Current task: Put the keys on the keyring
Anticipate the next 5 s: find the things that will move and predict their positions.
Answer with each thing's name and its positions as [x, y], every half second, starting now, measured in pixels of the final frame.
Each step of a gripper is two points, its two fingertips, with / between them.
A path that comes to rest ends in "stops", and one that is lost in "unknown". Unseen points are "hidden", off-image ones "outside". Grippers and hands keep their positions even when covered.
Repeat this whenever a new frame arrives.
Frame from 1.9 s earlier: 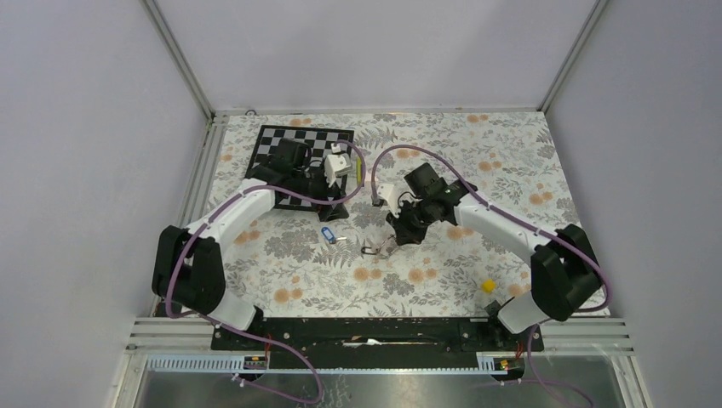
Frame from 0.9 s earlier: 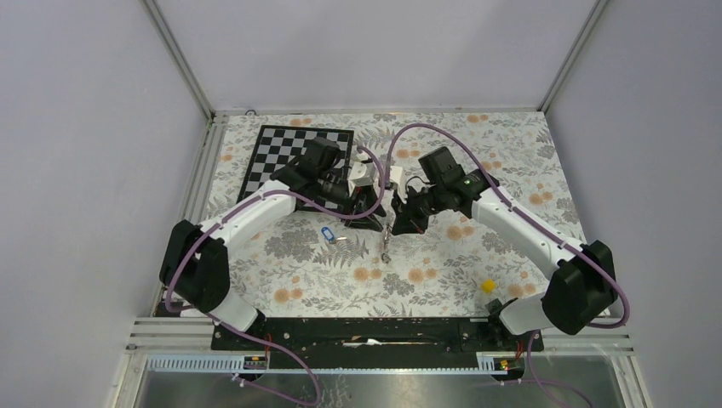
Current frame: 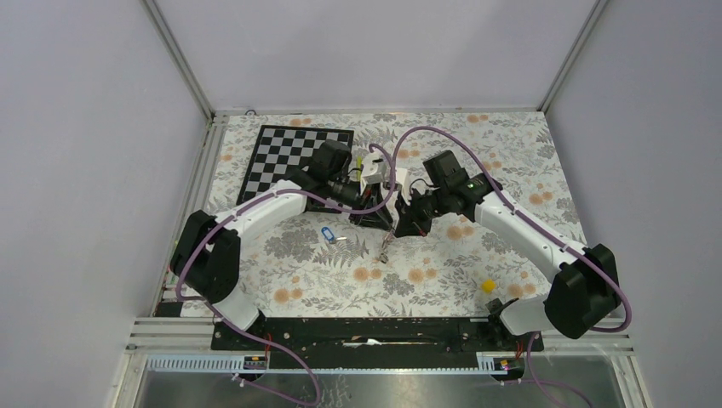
metal keyring with black-tagged key: [386, 247] [390, 241] [390, 238] [392, 226] [396, 221] [398, 217] [398, 217] [397, 218] [396, 224] [396, 233] [393, 234]
robot's left gripper: [394, 222]/[392, 228] [397, 222]/[397, 228] [400, 219]/[400, 220] [397, 213]/[397, 214] [397, 200]/[397, 200] [398, 196]/[398, 196] [397, 200]/[397, 199] [392, 209]/[392, 209] [392, 215]/[392, 215] [395, 225]/[395, 225] [393, 228]/[393, 228]
robot's right gripper: [395, 234]/[395, 234] [399, 229]/[399, 229] [400, 228]/[400, 228] [402, 227]/[405, 221] [400, 220]/[407, 206] [398, 212]/[403, 201] [413, 212]/[419, 201] [413, 228]/[418, 211] [409, 231]/[412, 215] [410, 233]/[411, 221] [406, 237]/[407, 227]

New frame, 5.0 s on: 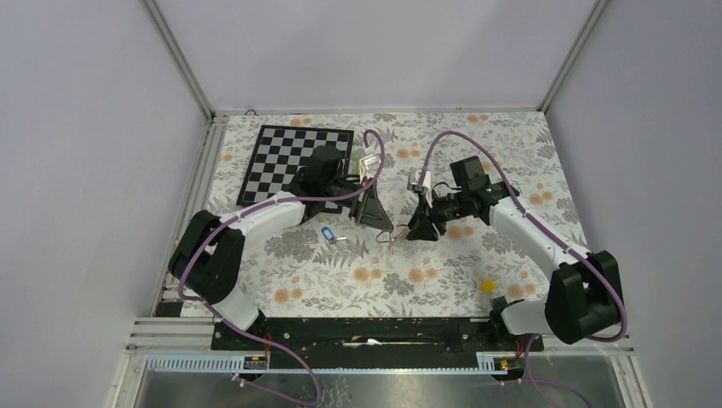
metal keyring with black-tagged key: [393, 234] [393, 236] [394, 238] [393, 240] [419, 254] [421, 256] [421, 255] [420, 254] [420, 254] [417, 251] [381, 227]
robot's left gripper: [393, 228]/[393, 228] [393, 228]/[393, 229] [391, 229]/[391, 229] [389, 229]/[389, 230] [392, 216]/[393, 227] [385, 219]/[388, 232] [339, 203]/[349, 215] [334, 202]/[345, 215] [334, 202]/[345, 215] [334, 204]/[344, 216] [350, 191]/[356, 202]
robot's right gripper: [406, 238]/[407, 227] [406, 237]/[406, 235] [410, 238]/[410, 237] [411, 239]/[411, 237] [409, 235]/[409, 235] [414, 241]/[415, 236] [402, 245]/[404, 240] [397, 244]/[399, 238] [397, 246]/[398, 242] [394, 236]/[394, 236] [381, 209]/[381, 209]

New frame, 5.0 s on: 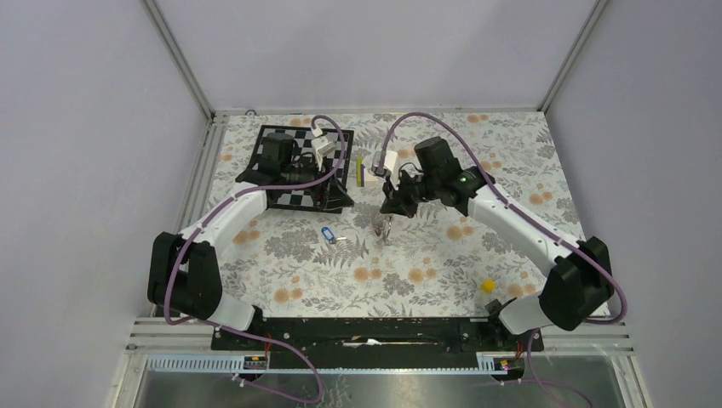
metal keyring with black-tagged key: [381, 228] [378, 222] [390, 227] [389, 227] [389, 220] [388, 215] [386, 214] [388, 215] [386, 217] [390, 211] [385, 207]
robot's left gripper: [348, 192]/[355, 203] [375, 197]/[376, 209] [377, 198]/[378, 206] [379, 199]/[379, 203] [383, 197]/[382, 208] [389, 193]/[389, 199] [389, 192]/[388, 200] [391, 196]/[391, 201] stops
robot's right gripper: [381, 210]/[381, 210] [376, 194]/[376, 194] [377, 198]/[377, 198] [378, 196]/[378, 196] [379, 189]/[379, 189] [382, 187]/[382, 187] [385, 183]/[385, 183] stops

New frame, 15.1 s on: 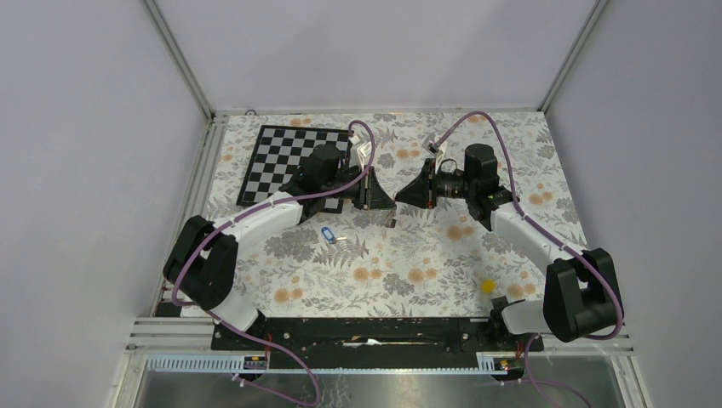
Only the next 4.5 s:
metal keyring with black-tagged key: [388, 216] [388, 216] [390, 216] [393, 216] [393, 225] [400, 217] [405, 217] [408, 230] stops
robot's left gripper: [395, 205]/[396, 205] [395, 205]/[396, 205] [395, 205]/[396, 205] [396, 205]/[397, 205] [392, 203]/[397, 205] [361, 179]/[376, 187] [308, 161]/[330, 169] [295, 199]/[314, 214] [311, 237]/[321, 244] [321, 240]/[329, 244]
robot's right gripper: [395, 197]/[396, 195] [395, 197]/[396, 195] [395, 197]/[396, 196] [396, 196]/[396, 196] [398, 197]/[398, 197] [404, 198]/[404, 198] [408, 200]/[408, 200] [413, 205]/[413, 205] stops

